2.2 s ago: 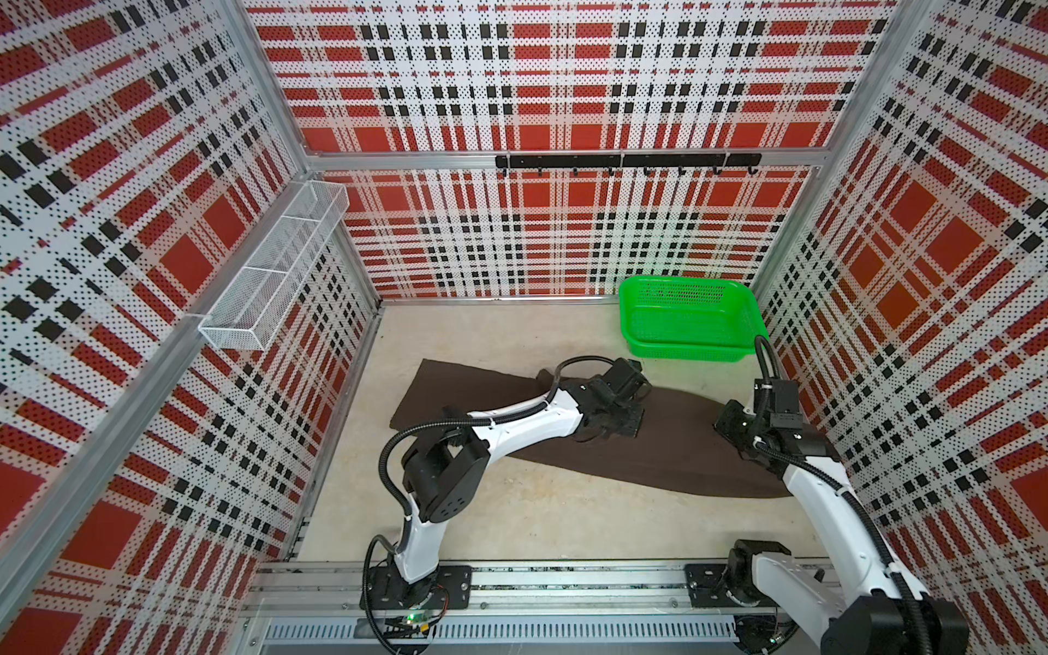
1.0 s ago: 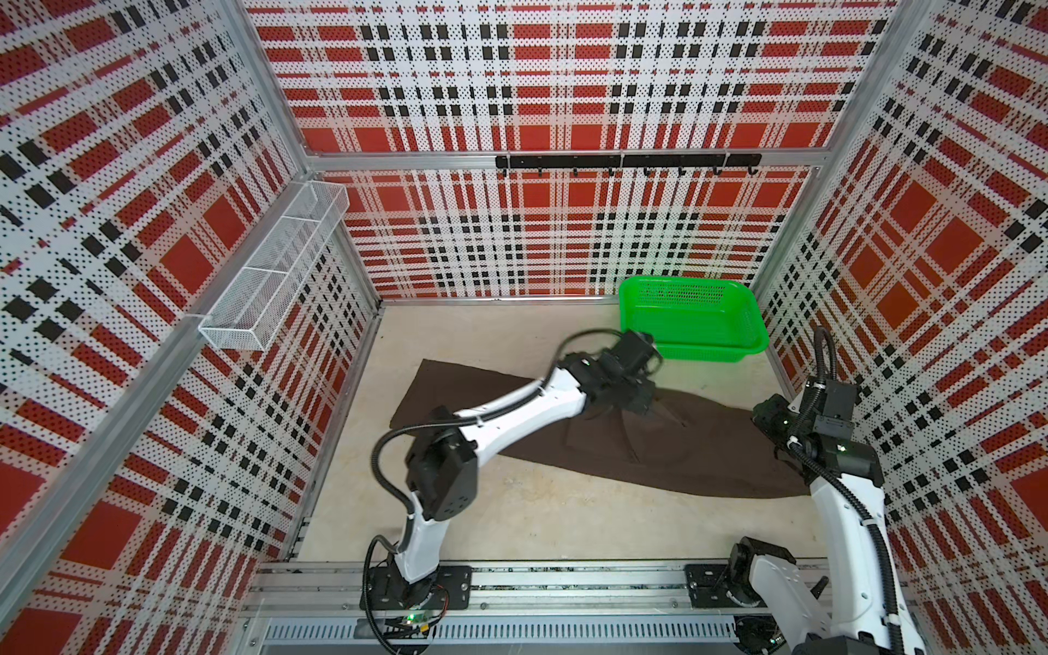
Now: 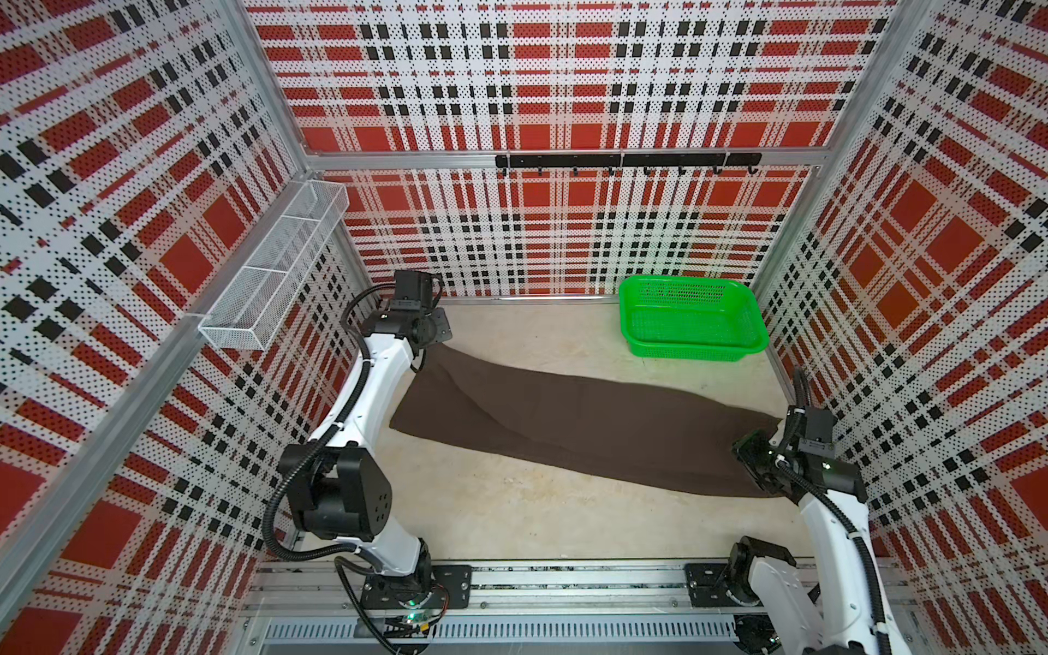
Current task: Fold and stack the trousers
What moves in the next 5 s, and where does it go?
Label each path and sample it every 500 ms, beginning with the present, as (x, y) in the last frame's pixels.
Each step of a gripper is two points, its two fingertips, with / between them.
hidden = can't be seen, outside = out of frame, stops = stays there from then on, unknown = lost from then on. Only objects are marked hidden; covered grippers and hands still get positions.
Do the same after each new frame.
robot's left gripper: (429, 331)/(431, 330) (409, 338)/(411, 337) (409, 340)/(412, 338) (406, 327)/(409, 326) (412, 273)/(414, 272) (393, 384)/(395, 382) (400, 280)/(403, 279) (388, 394)/(390, 392) (380, 378)/(382, 376) (366, 391)/(379, 377) (411, 349)/(427, 338)
robot's right gripper: (730, 445)/(742, 461) (718, 472)/(725, 490) (720, 469)/(724, 484) (729, 453)/(729, 454) (746, 414)/(746, 415) (730, 469)/(730, 470) (730, 457)/(731, 458) (723, 485)/(723, 485) (721, 490)/(722, 490) (720, 479)/(726, 494) (735, 436)/(745, 453)

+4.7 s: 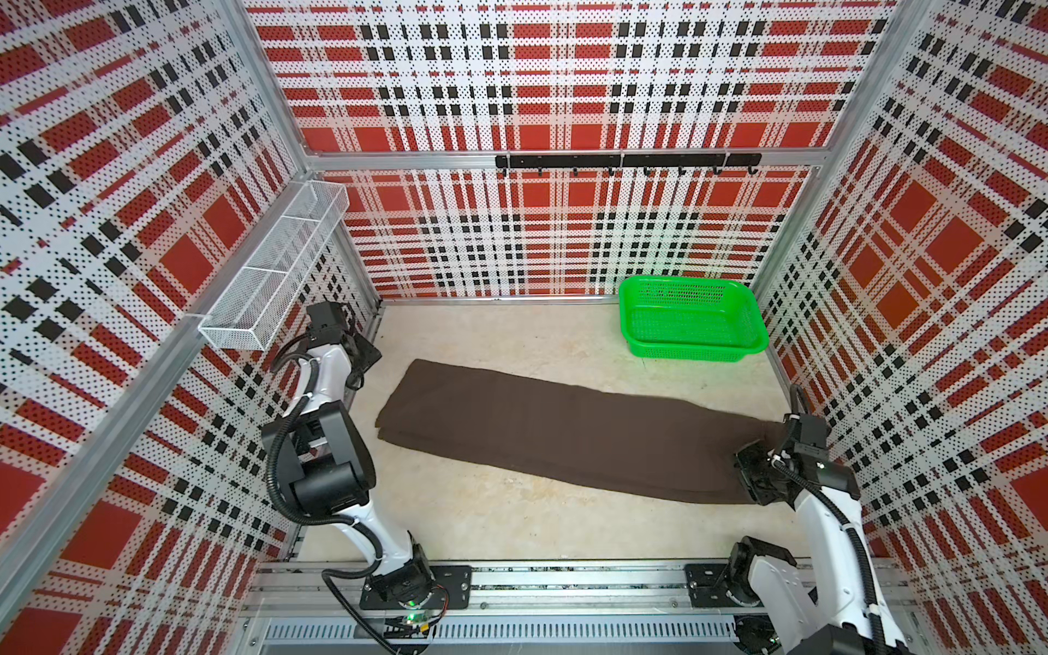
brown trousers: (583, 434) (586, 430) (589, 426) (587, 417) (586, 413) (586, 413) (586, 413) (586, 413) (586, 413) (589, 413) (578, 411)
robot's left gripper: (359, 371)/(374, 356) (437, 375)/(451, 366) (418, 398)/(429, 389) (407, 402)/(417, 392) (388, 364)/(405, 350) (393, 387)/(418, 378) (397, 391)/(424, 382) (393, 404)/(421, 389) (402, 404)/(414, 397) (418, 398)/(422, 396) (390, 388)/(394, 386)
robot's right gripper: (727, 458)/(736, 477) (731, 441)/(740, 454) (729, 438)/(736, 448) (729, 407)/(735, 414) (726, 386)/(734, 394) (696, 393)/(705, 400) (689, 396)/(698, 403) (687, 395)/(696, 401) (686, 395)/(695, 401) (688, 395)/(696, 402) (691, 404)/(700, 410)

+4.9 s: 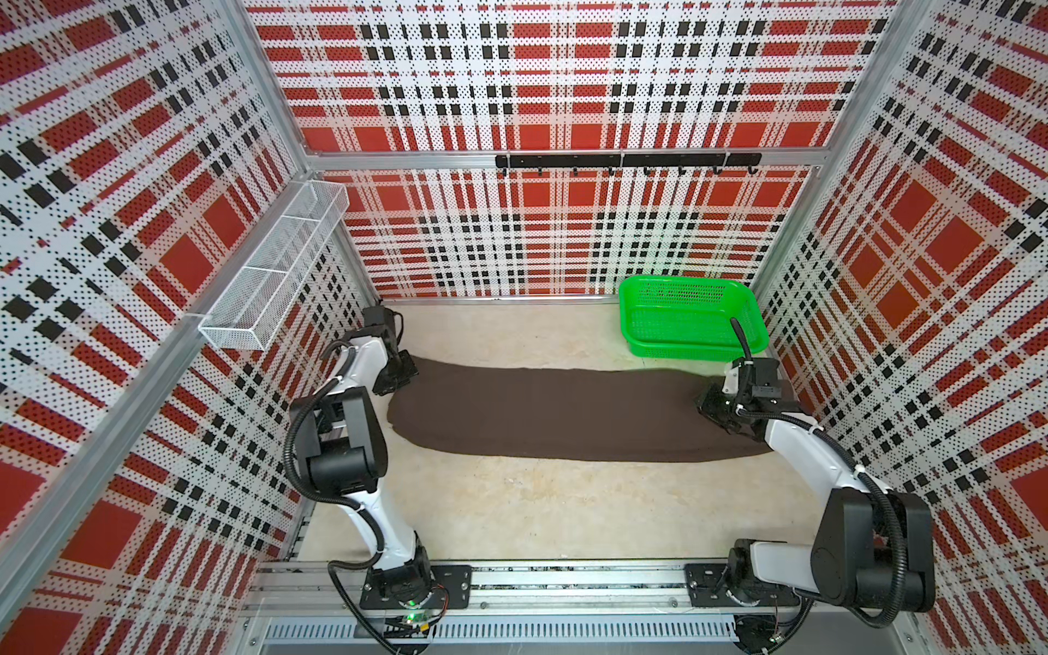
brown trousers: (583, 411) (560, 413) (581, 414) (602, 414) (611, 414) stops
robot's left gripper: (398, 386)/(401, 385) (367, 384)/(370, 382) (449, 387)/(452, 385) (535, 381)/(539, 380) (559, 387)/(563, 386) (577, 390)/(581, 389) (595, 383)/(617, 378) (519, 377)/(538, 369) (481, 416)/(498, 406) (481, 417)/(499, 408) (475, 411)/(495, 401)
robot's right gripper: (690, 400)/(700, 407) (686, 413)/(696, 419) (682, 418)/(691, 425) (680, 419)/(690, 426) (680, 420)/(690, 426) (680, 421)/(690, 427) (681, 420)/(692, 427) (625, 385)/(638, 389) (544, 389)/(558, 391) (562, 411)/(577, 413) (602, 411)/(618, 414)

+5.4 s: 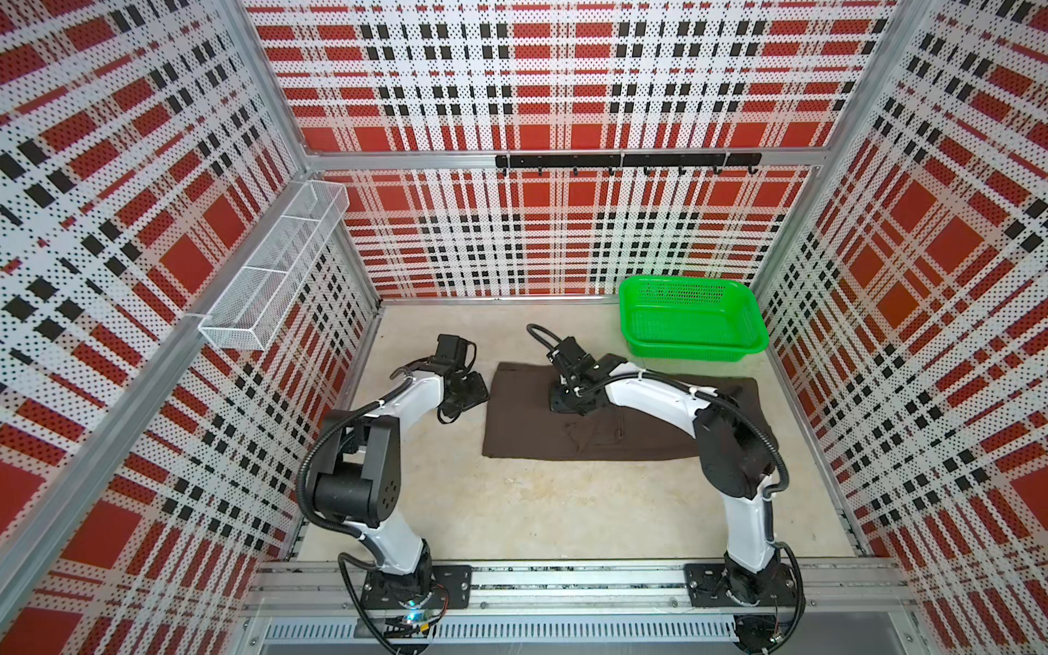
brown trousers: (616, 414) (616, 414) (616, 414) (616, 414) (617, 414) (581, 408) (529, 401) (502, 395) (516, 397) (541, 400) (553, 400)
robot's left gripper: (466, 406)/(486, 395) (455, 406)/(476, 394) (458, 408)/(479, 397) (476, 417)/(497, 408) (505, 411)/(510, 409) (465, 399)/(467, 398) (400, 392)/(402, 391) (393, 376)/(395, 375) (423, 368)/(426, 367) (498, 357)/(501, 357) (575, 379)/(577, 379)
robot's right gripper: (551, 404)/(566, 405) (566, 429)/(580, 430) (605, 427)/(621, 429) (621, 415)/(637, 417) (658, 410)/(675, 415) (700, 404)/(720, 416) (676, 398)/(693, 409) (641, 399)/(656, 409) (627, 400)/(638, 407) (624, 407)/(626, 409) (620, 407)/(621, 408)

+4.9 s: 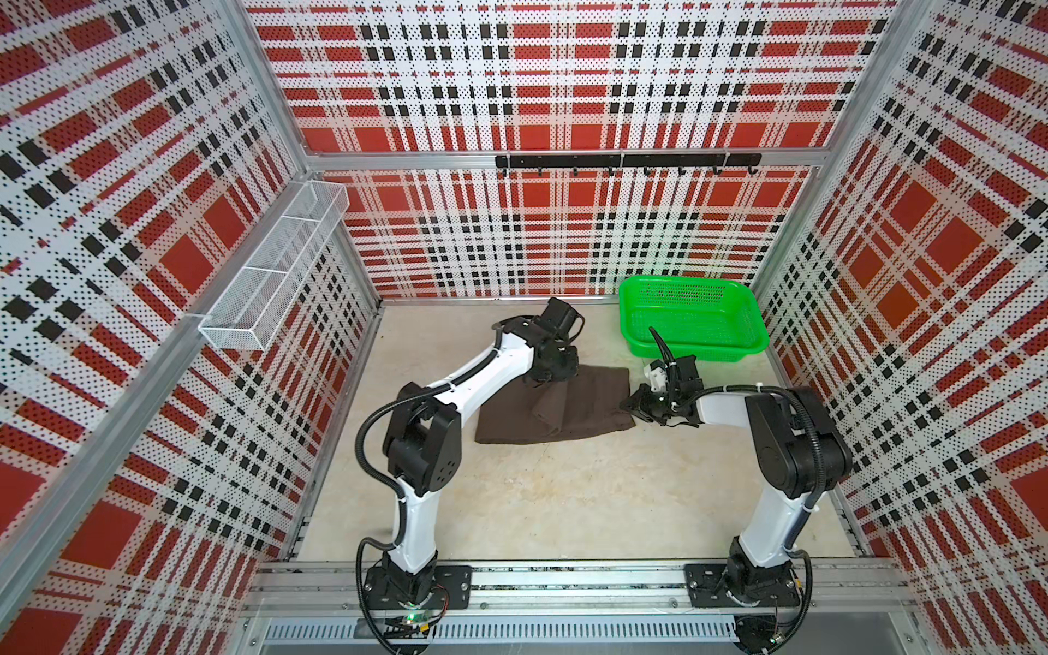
brown trousers: (552, 401) (558, 396) (563, 396) (563, 395) (563, 395) (563, 395) (550, 395) (532, 395) (532, 394) (532, 393) (524, 388)
robot's left gripper: (566, 374)/(568, 374) (601, 376)/(604, 376) (612, 380)/(615, 380) (613, 372)/(633, 370) (551, 371)/(572, 366) (508, 410)/(529, 403) (485, 409)/(506, 401) (473, 377)/(510, 365) (512, 400)/(550, 393) (522, 417)/(559, 410) (509, 409)/(545, 400)
robot's right gripper: (620, 407)/(622, 408) (618, 407)/(620, 408) (618, 407)/(620, 408) (621, 404)/(629, 408) (620, 374)/(631, 378) (614, 401)/(626, 404) (589, 405)/(601, 407) (581, 378)/(598, 382) (614, 365)/(635, 368) (622, 389)/(643, 392) (616, 390)/(637, 393)

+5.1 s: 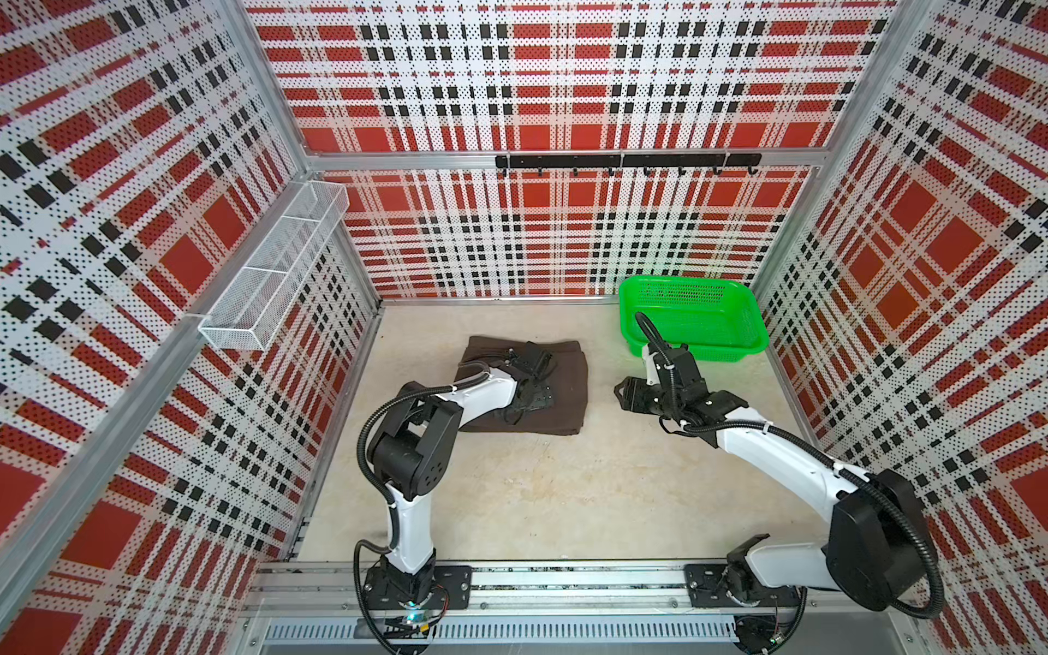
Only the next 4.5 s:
brown trousers: (522, 386) (513, 378) (490, 362) (460, 342) (450, 338) (439, 333) (431, 329) stops
robot's left gripper: (506, 408)/(542, 398) (497, 400)/(532, 390) (474, 382)/(507, 371) (450, 363)/(481, 350) (429, 350)/(459, 335) (421, 343)/(451, 328) (413, 290)/(454, 273) (383, 370)/(423, 350) (394, 385)/(431, 364) (383, 403)/(421, 380)
robot's right gripper: (615, 390)/(635, 393) (611, 391)/(630, 394) (609, 389)/(628, 392) (605, 388)/(625, 390) (602, 388)/(621, 390) (600, 388)/(620, 390) (623, 365)/(645, 366) (673, 381)/(717, 384) (711, 381)/(756, 393) (697, 381)/(738, 387)

